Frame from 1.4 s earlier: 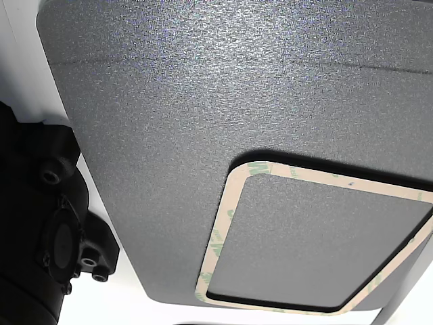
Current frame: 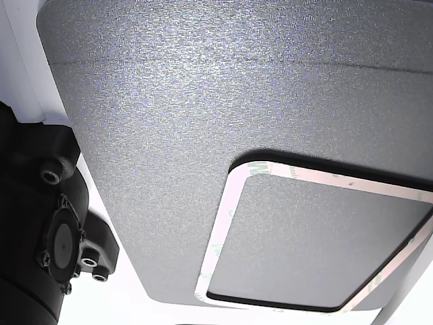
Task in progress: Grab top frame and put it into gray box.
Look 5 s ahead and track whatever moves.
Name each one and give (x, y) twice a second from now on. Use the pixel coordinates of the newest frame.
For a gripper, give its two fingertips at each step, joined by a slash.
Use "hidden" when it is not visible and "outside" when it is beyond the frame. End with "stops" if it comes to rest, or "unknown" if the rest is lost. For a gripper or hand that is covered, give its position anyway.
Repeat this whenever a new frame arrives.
black frame with adhesive backing: (313, 237) (313, 237) (313, 237) (313, 237) (313, 237) (313, 237) (318, 242) (343, 265) (399, 320) hidden hidden
black robot gripper: outside outside (395, 276)/(429, 288) (394, 257)/(428, 269) (396, 247)/(427, 258) (398, 237)/(426, 248) (406, 239)/(428, 248) (419, 255)/(432, 261) outside outside outside

